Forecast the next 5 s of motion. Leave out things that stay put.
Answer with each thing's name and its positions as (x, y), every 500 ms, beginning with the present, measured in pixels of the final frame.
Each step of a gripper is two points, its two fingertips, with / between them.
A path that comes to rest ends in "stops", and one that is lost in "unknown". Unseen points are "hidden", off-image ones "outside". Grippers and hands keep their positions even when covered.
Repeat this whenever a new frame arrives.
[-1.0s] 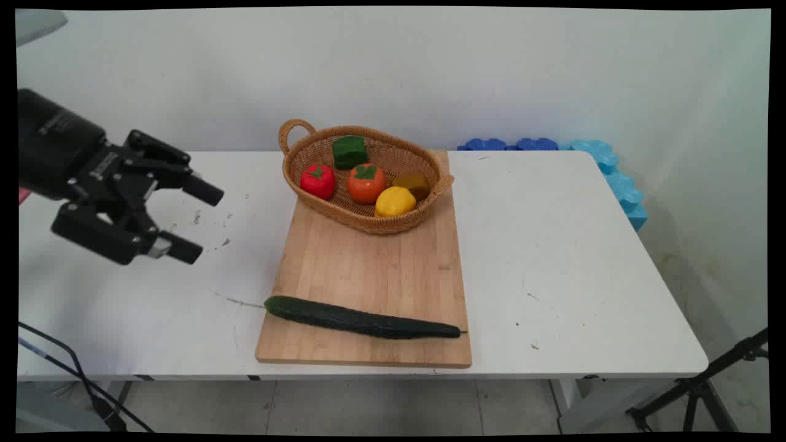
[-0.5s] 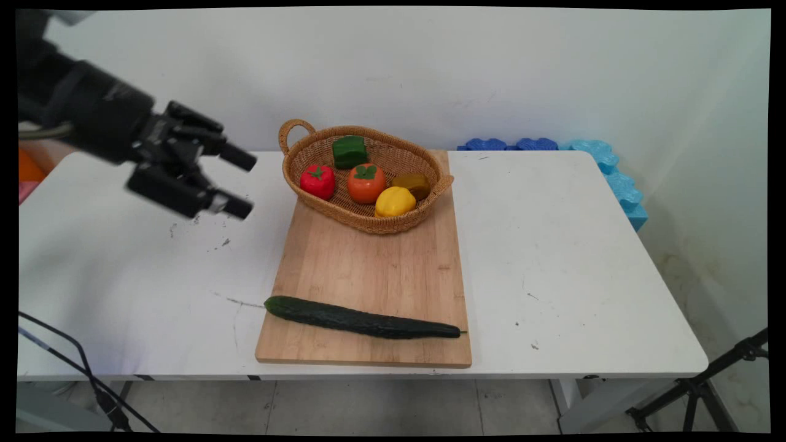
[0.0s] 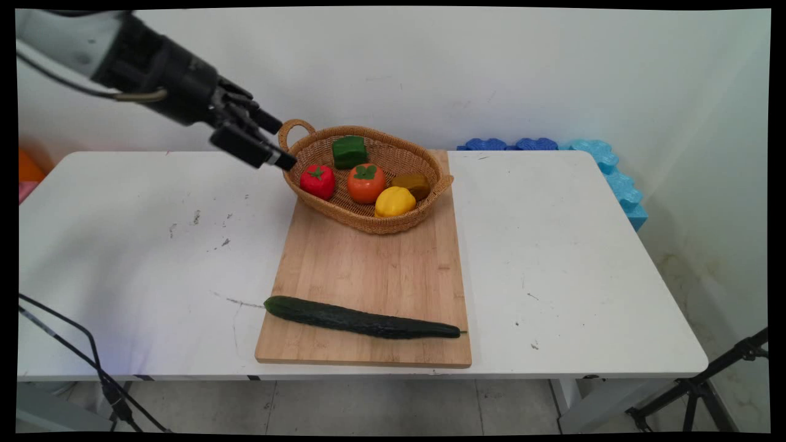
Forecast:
brown kiwi fruit: (410, 185) (410, 185) (410, 185) (410, 185) (410, 185) (410, 185) (408, 182) (407, 175) (405, 147) (400, 142) (393, 179)
black robot gripper: (292, 163)/(280, 128) (318, 149)/(305, 122) (343, 138)/(330, 120) (384, 153)/(371, 138) (413, 172)/(399, 158) (421, 195)/(406, 177) (421, 195)/(408, 177) (422, 184)/(409, 169) (422, 155)/(409, 140) (417, 150)/(407, 134) (408, 190)/(401, 171)

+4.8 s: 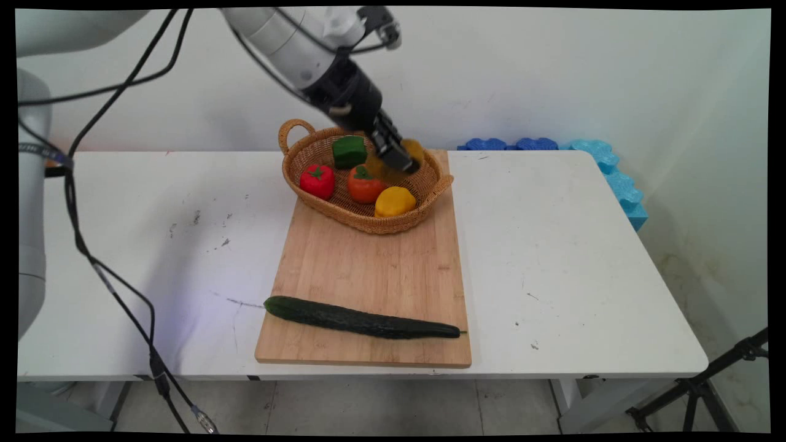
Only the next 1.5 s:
brown kiwi fruit: (395, 160) (390, 208) (388, 248) (391, 262)
black robot gripper: (411, 169)/(404, 152) (403, 220)/(397, 199) (398, 262)/(393, 238) (400, 276)/(397, 250)

